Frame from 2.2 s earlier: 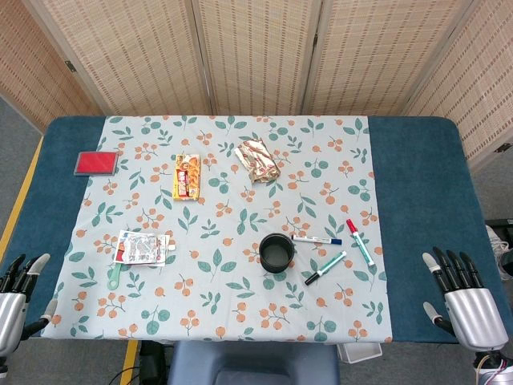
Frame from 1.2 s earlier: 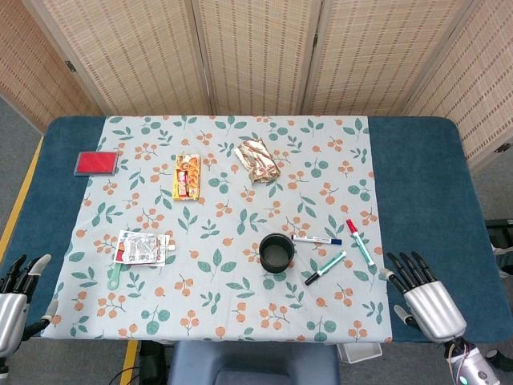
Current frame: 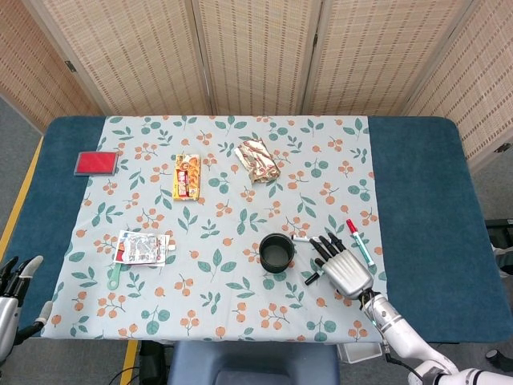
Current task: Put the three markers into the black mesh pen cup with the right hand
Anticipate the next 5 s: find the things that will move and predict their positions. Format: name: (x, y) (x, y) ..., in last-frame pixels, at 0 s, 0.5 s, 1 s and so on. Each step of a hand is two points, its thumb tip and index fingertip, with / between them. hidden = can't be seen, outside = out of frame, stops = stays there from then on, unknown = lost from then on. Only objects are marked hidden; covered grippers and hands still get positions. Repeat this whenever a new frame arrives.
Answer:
green marker with black cap: (325, 269) (325, 269) (325, 269) (327, 265) (310, 261) (276, 254) (272, 256) stops
left robot hand: (50, 302)/(41, 257) (49, 302)/(40, 257) (48, 302)/(38, 257) (46, 302)/(36, 257) (48, 301)/(39, 256) (42, 301)/(31, 256) (42, 300)/(30, 255) (43, 299)/(32, 254) stops
right robot hand: (329, 281)/(317, 269) (325, 279)/(316, 267) (322, 276)/(315, 266) (324, 273)/(317, 261) (307, 269)/(306, 256) (273, 261)/(274, 249) (268, 264)/(266, 240) (301, 256)/(297, 206) (331, 253)/(332, 219) (326, 250)/(326, 226) (314, 246)/(311, 228)

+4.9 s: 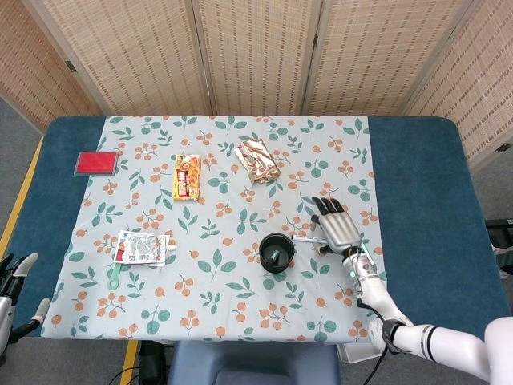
white marker with blue cap: (317, 240) (317, 240) (316, 240) (316, 238) (306, 236) (284, 240) (277, 245) stops
left robot hand: (47, 300)/(36, 255) (44, 300)/(33, 254) (43, 300)/(32, 254) (40, 299)/(29, 254) (40, 298)/(27, 253) (40, 299)/(28, 253) (38, 299)/(25, 253) (39, 298)/(26, 253) (40, 296)/(28, 251) (39, 293)/(28, 249) (39, 289)/(27, 246)
right robot hand: (315, 246)/(312, 228) (308, 245)/(305, 231) (306, 243)/(304, 233) (305, 242)/(304, 233) (295, 240)/(295, 230) (274, 244)/(276, 233) (270, 250)/(270, 229) (283, 250)/(278, 207) (317, 255)/(305, 208) (357, 264)/(334, 231) (389, 264)/(365, 240)

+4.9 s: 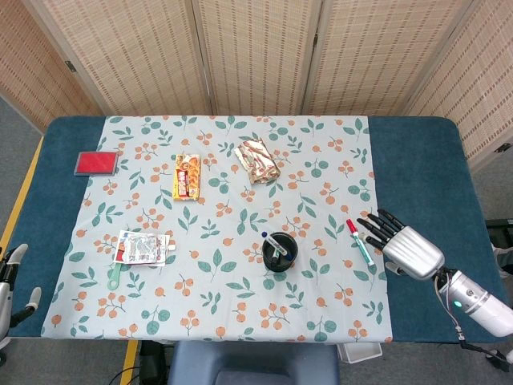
green marker with red cap: (361, 242) (361, 242) (361, 242) (361, 242) (361, 242) (360, 242) (358, 241) (358, 241) (365, 243) (351, 239) (309, 241)
left robot hand: (38, 289)/(26, 245) (41, 290)/(29, 247) (39, 291)/(28, 247) (36, 291)/(24, 247) (35, 290)/(22, 247) (32, 290)/(19, 246) (32, 290)/(19, 246) (30, 290)/(16, 247) (31, 291)/(18, 247) (30, 291)/(16, 247) (24, 290)/(7, 246)
right robot hand: (386, 265)/(362, 238) (398, 263)/(376, 243) (382, 261)/(363, 249) (374, 258)/(359, 248) (372, 257)/(359, 249) (367, 258)/(356, 252) (363, 256)/(354, 249) (362, 255)/(352, 249) (365, 254)/(354, 247) (359, 253)/(352, 241) (322, 259)/(317, 242)

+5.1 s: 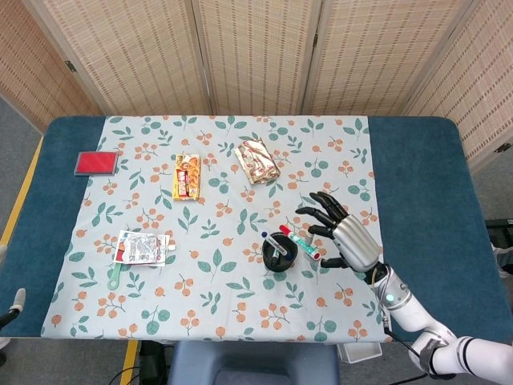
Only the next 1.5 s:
green marker with red cap: (300, 242) (307, 247) (296, 254) (285, 244)
right robot hand: (313, 261)/(309, 242) (310, 258)/(313, 244) (300, 264)/(302, 249) (300, 254)/(295, 196)

